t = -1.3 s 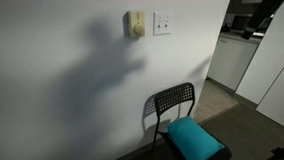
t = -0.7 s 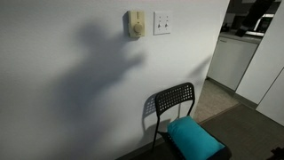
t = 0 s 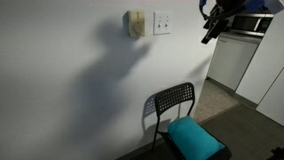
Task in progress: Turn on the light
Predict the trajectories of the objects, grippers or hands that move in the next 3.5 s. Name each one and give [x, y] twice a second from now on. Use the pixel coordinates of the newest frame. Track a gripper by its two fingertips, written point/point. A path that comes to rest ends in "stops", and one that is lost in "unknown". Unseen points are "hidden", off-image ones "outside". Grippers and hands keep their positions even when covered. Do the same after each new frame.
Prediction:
black robot gripper: [204, 28]/[206, 28] [195, 28]/[197, 28] [184, 28]/[186, 28] [166, 26]/[168, 26] [158, 26]/[160, 26] [157, 28]/[163, 28] [157, 29]/[165, 28] [158, 26]/[167, 25]

